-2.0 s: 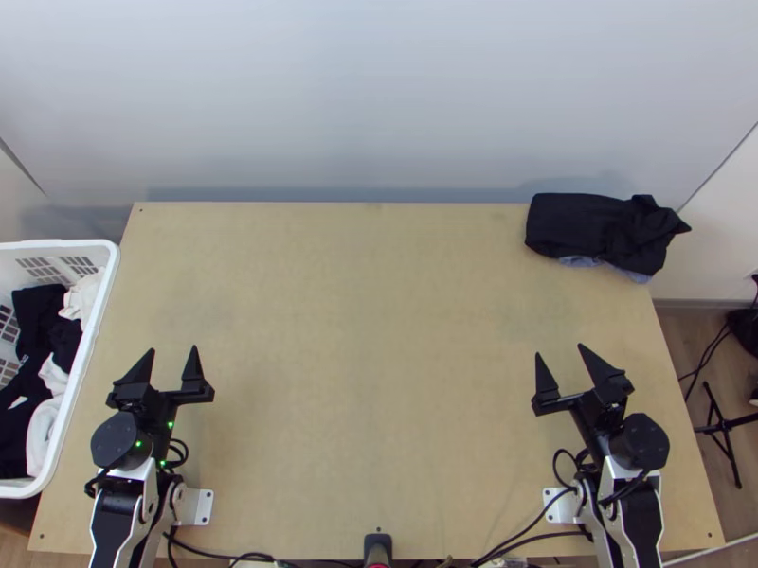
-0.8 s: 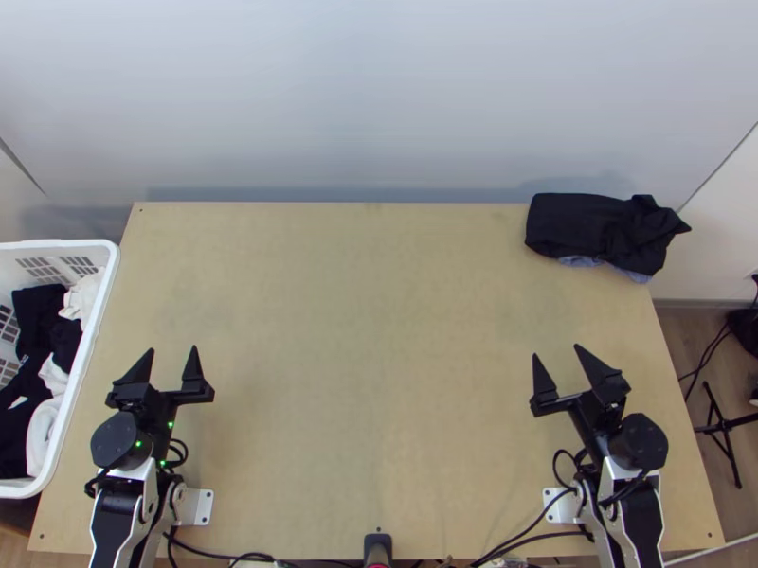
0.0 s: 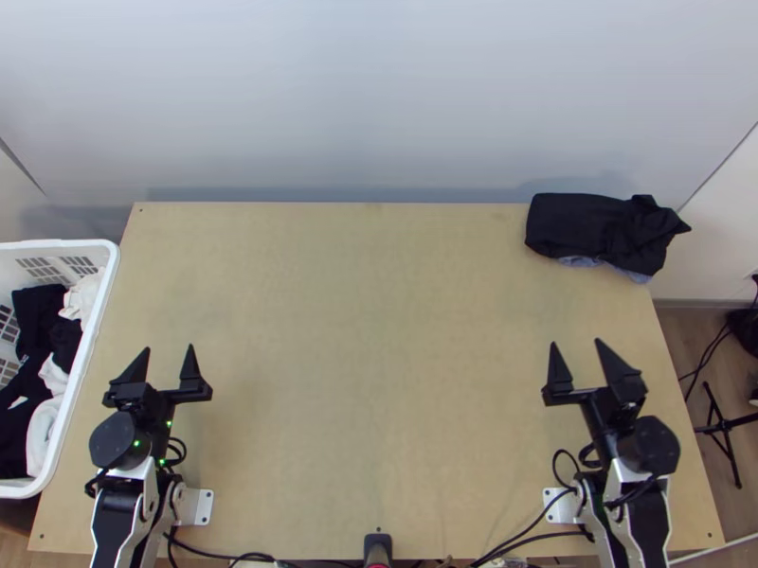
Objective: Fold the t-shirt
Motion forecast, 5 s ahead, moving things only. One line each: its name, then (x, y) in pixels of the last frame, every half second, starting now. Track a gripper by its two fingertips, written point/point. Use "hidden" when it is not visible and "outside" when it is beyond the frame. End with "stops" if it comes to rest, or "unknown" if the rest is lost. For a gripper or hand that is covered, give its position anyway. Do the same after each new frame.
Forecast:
black t-shirt: (47, 328) (47, 328) (47, 328) (47, 328) (47, 328) (47, 328) (47, 328) (47, 328) (47, 329) (46, 330) (39, 315)
robot's left gripper: (154, 349)/(198, 347) (139, 313)/(187, 312) (111, 211)/(165, 211) (126, 167)/(176, 165) (73, 199)/(121, 190) (17, 269)/(59, 254) (17, 303)/(54, 288) (41, 331)/(69, 321) (59, 343)/(78, 336) (47, 329)/(47, 328) outside
robot's right gripper: (549, 342)/(596, 338) (565, 294)/(618, 290) (568, 220)/(623, 217) (547, 173)/(599, 171) (478, 191)/(525, 182) (444, 211)/(490, 197) (446, 225)/(491, 209) (456, 227)/(501, 211) (460, 225)/(505, 209) (462, 228)/(508, 211) (463, 231)/(509, 214)

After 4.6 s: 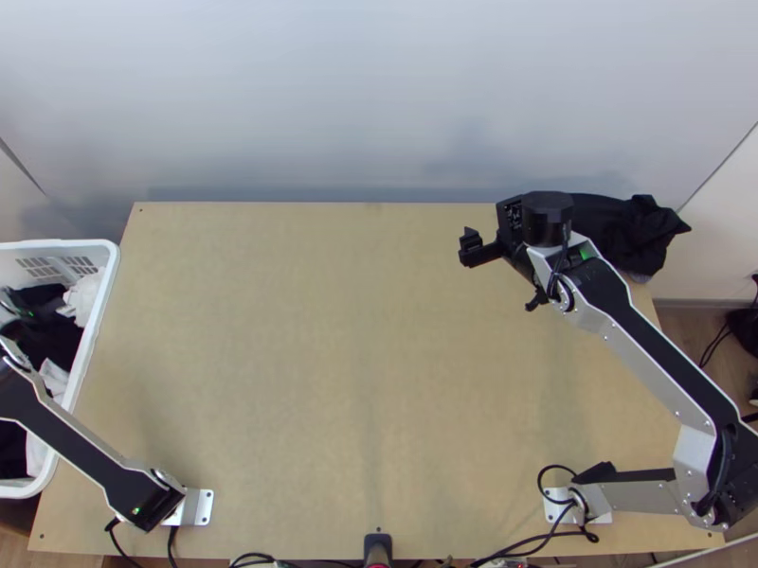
black t-shirt: (46, 330) (38, 311) (29, 292) (57, 255) (109, 205) (210, 234) (262, 270) (303, 298) (352, 320) (359, 325) (351, 322)
robot's left gripper: (36, 319)/(36, 319) outside outside outside (53, 65)/(53, 65) (206, 114)/(206, 114) (333, 185)/(333, 185) (418, 264)/(418, 264) (499, 311)/(499, 311) (423, 265)/(423, 265) (361, 254)/(394, 264)
robot's right gripper: (462, 229)/(508, 212) (463, 231)/(509, 214) (468, 237)/(514, 220) (475, 248)/(521, 232) (487, 265)/(534, 251) (502, 263)/(550, 252) (527, 265)/(575, 258) (549, 277)/(598, 276) (565, 289)/(613, 290) (567, 295)/(614, 296) (529, 301)/(573, 298)

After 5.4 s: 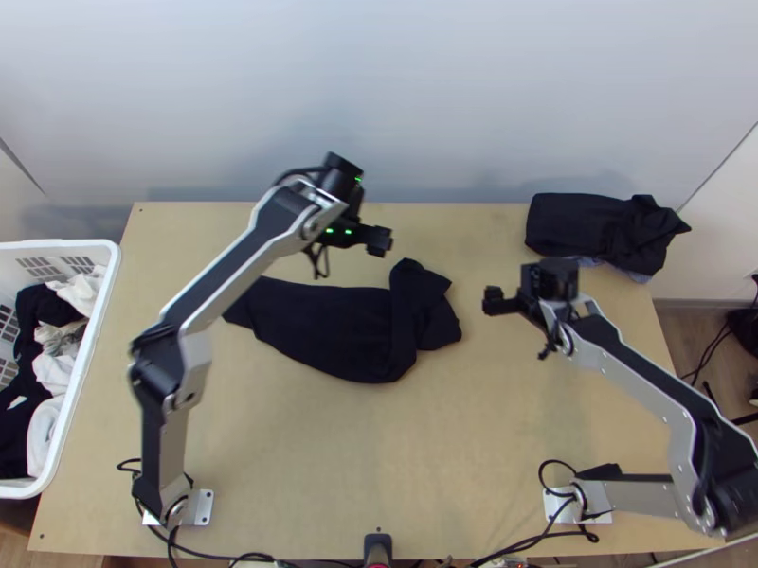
black t-shirt: (351, 322) (351, 322) (351, 322) (351, 322) (351, 322) (365, 296) (384, 263) (395, 253) (399, 256) (402, 256) (402, 247)
robot's left gripper: (345, 235)/(383, 245) (294, 262)/(333, 270) (270, 290)/(309, 298) (267, 298)/(305, 305) (266, 303)/(305, 311) (269, 315)/(306, 325) (286, 326)/(322, 343) (325, 315)/(355, 347) (364, 320)/(386, 353) (342, 281)/(367, 305) (341, 261)/(341, 261)
robot's right gripper: (484, 287)/(524, 281) (452, 285)/(488, 279) (429, 283)/(463, 277) (420, 290)/(443, 283) (432, 287)/(434, 286) (442, 230)/(442, 230) (461, 118)/(462, 117) (481, 114)/(482, 113) (490, 121)/(491, 121) (494, 127)/(495, 127) (486, 131)/(487, 131)

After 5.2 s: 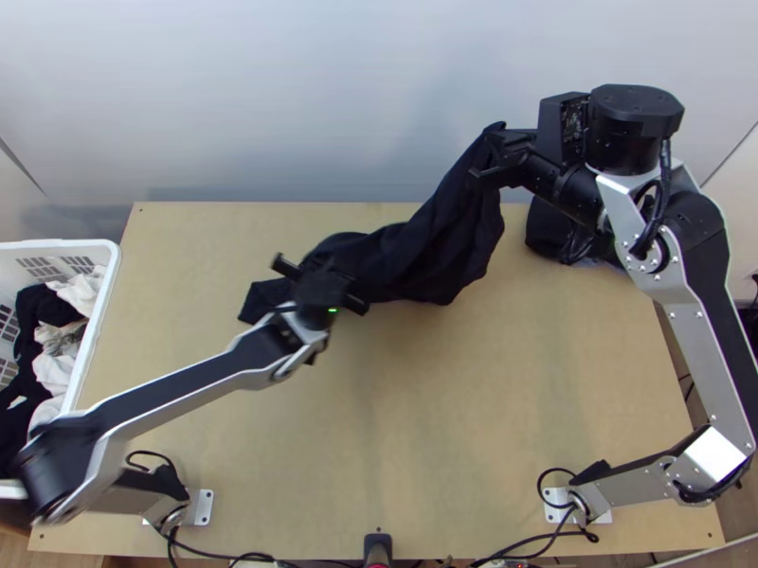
black t-shirt: (402, 244) (346, 245) (338, 240) (392, 265) (392, 267) (391, 268) (391, 270) (392, 271) (390, 262) (380, 220) (371, 151)
robot's left gripper: (332, 245)/(332, 245) (223, 145)/(223, 145) (197, 195)/(197, 194) (228, 250)/(258, 235) (269, 285)/(301, 286) (295, 274)/(326, 274) (312, 276)/(343, 277) (326, 283)/(326, 283) (309, 239)/(309, 239) (225, 156)/(225, 156) (77, 91)/(77, 91)
robot's right gripper: (484, 133)/(485, 133) (484, 131)/(485, 131) (483, 132)/(484, 132) (481, 134)/(482, 134) (478, 138)/(479, 138) (479, 146)/(480, 145) (481, 149)/(482, 149) (482, 152)/(483, 151) (486, 151)/(487, 151) (557, 88)/(558, 88) (717, 9)/(718, 10)

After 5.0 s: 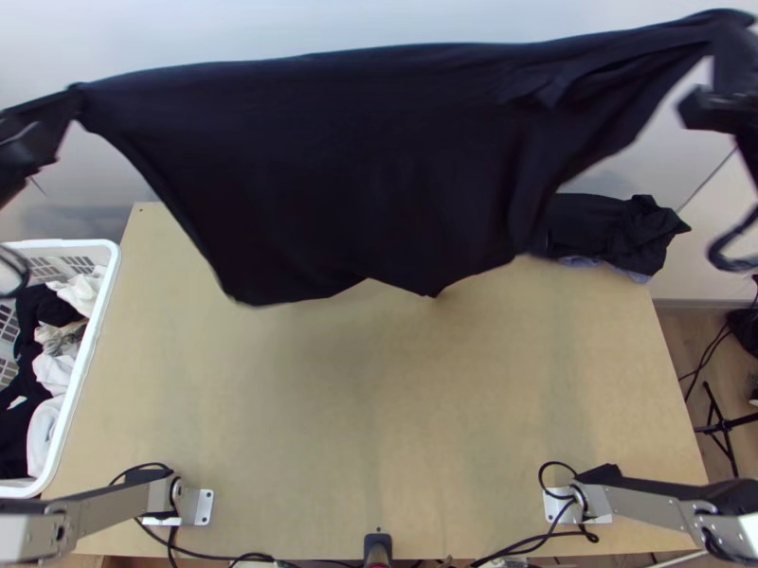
black t-shirt: (371, 151) (409, 240) (381, 368) (352, 330) (341, 320) (342, 317) (345, 289) (345, 288) (345, 302) (347, 310) (347, 312)
robot's left gripper: (77, 91)/(77, 91) outside outside (81, 235)/(81, 235) (146, 220)/(146, 220) (188, 204)/(188, 204) (203, 169)/(203, 169) (221, 194)/(221, 194) (202, 225)/(202, 225) (213, 259)/(213, 259) (199, 271)/(215, 273)
robot's right gripper: (717, 9)/(718, 10) outside outside (659, 204)/(660, 204) (524, 215)/(525, 215) (497, 204)/(498, 204) (492, 165)/(493, 165) (485, 182)/(486, 182) (481, 240)/(482, 240) (474, 281)/(475, 280) (459, 306)/(473, 301)

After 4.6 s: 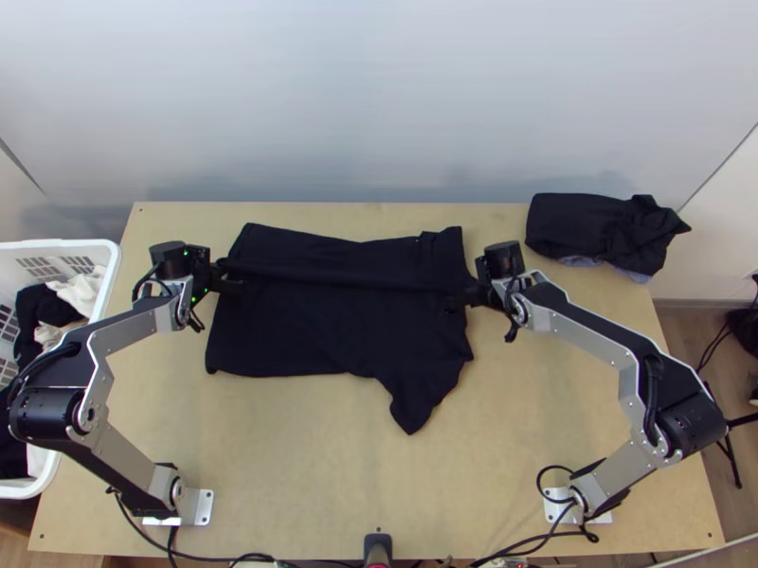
robot's left gripper: (214, 264)/(214, 264) (192, 273)/(221, 277) (178, 305)/(216, 312) (182, 361)/(216, 371) (192, 361)/(226, 369) (199, 357)/(232, 363) (201, 355)/(234, 363) (202, 354)/(235, 362) (206, 361)/(239, 370) (221, 358)/(233, 361) (217, 326)/(217, 326)
robot's right gripper: (473, 287)/(473, 287) (452, 306)/(481, 297) (463, 333)/(502, 324) (463, 403)/(499, 387) (448, 414)/(482, 399) (419, 426)/(451, 408) (406, 428)/(437, 409) (424, 406)/(426, 405) (427, 399)/(429, 398) (427, 397)/(428, 396) (439, 354)/(441, 354)

